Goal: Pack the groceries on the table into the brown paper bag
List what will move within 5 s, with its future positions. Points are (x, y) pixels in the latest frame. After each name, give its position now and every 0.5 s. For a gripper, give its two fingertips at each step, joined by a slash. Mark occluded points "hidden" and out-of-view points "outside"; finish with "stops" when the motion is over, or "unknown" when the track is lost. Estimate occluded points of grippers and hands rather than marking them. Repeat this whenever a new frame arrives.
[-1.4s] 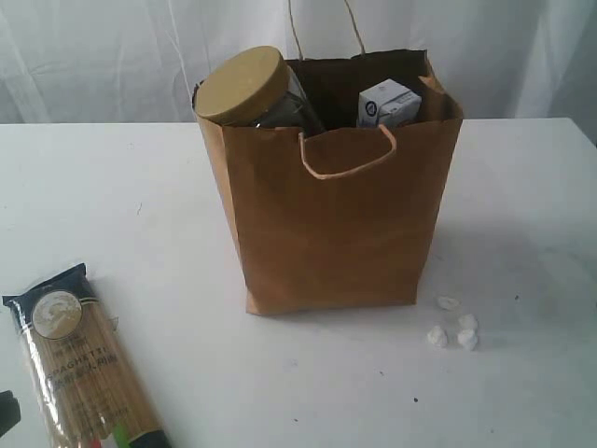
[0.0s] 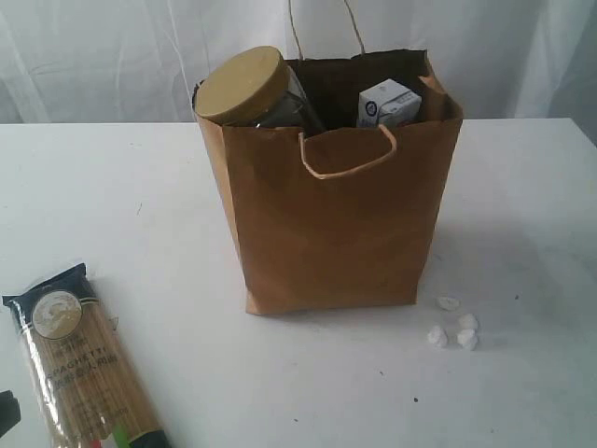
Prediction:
robot's left gripper: (1, 330)/(3, 334) (1, 330)/(3, 334) (1, 330)/(3, 334) (1, 330)/(3, 334) (1, 330)/(3, 334) outside outside (6, 216)/(62, 212) (30, 261)/(118, 236) (55, 284)/(135, 253) (93, 275)/(164, 238)

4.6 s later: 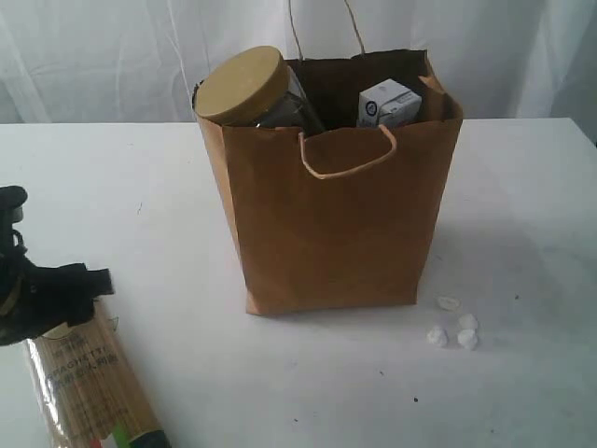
spaghetti packet: (87, 368) (87, 368) (87, 368) (87, 368) (87, 368) (87, 368) (88, 367) (90, 367) (90, 366) (88, 348) (78, 261)
robot's left gripper: (80, 277)/(155, 246) (97, 274)/(167, 236) (76, 278)/(163, 234) (73, 289)/(154, 236) (90, 291)/(162, 237) (93, 286)/(160, 234) (95, 290)/(164, 242) (110, 281)/(180, 241) (124, 275)/(163, 254) (138, 250)/(170, 232) (81, 123)/(113, 100)

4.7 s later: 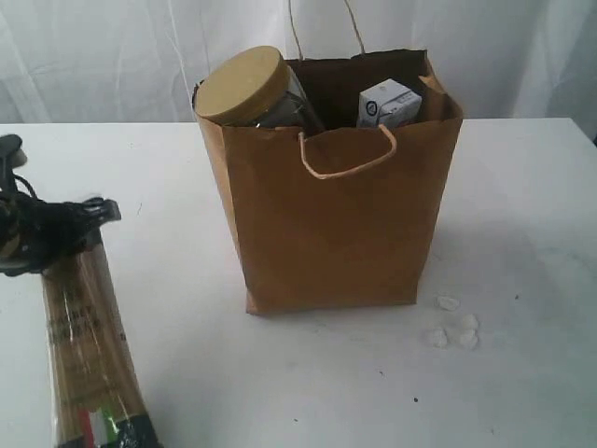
spaghetti packet: (88, 336) (71, 211) (55, 86) (85, 14) hidden (291, 14) (310, 12) (337, 7) (362, 12) (374, 34) (375, 77)
robot's left gripper: (122, 198)/(155, 180) (28, 64)/(60, 36) outside outside outside outside outside outside outside outside outside

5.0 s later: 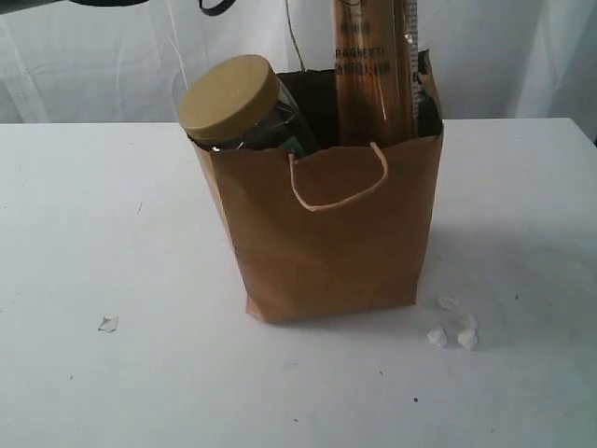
spaghetti packet: (375, 77) (370, 87) (379, 91) (380, 113) (376, 133) (360, 148) (368, 170) (380, 189) (373, 187) stops
robot's left gripper: outside outside outside outside (445, 5)/outside (418, 8)/(458, 5) (395, 16)/(475, 1) outside outside outside outside

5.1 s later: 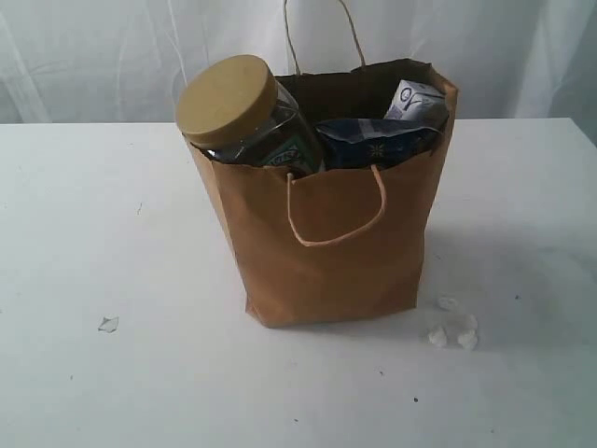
robot's left gripper: outside outside outside outside (30, 125)/(32, 127) (28, 187)/(30, 190) (6, 160)/(9, 164) outside/(3, 219) outside outside outside

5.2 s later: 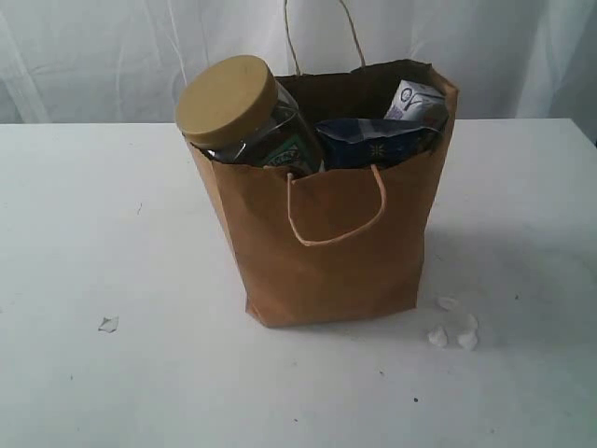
spaghetti packet: (373, 187) (373, 187) (373, 187) (373, 187) (373, 187) (373, 187) (373, 187) (370, 182) (365, 176) stops
robot's right gripper: outside outside outside outside (489, 340)/(518, 320) (459, 356)/(497, 329) (436, 347)/(471, 322) (419, 356)/(451, 329) (428, 352)/(437, 344) (444, 362)/(450, 358) (450, 272)/(456, 268)

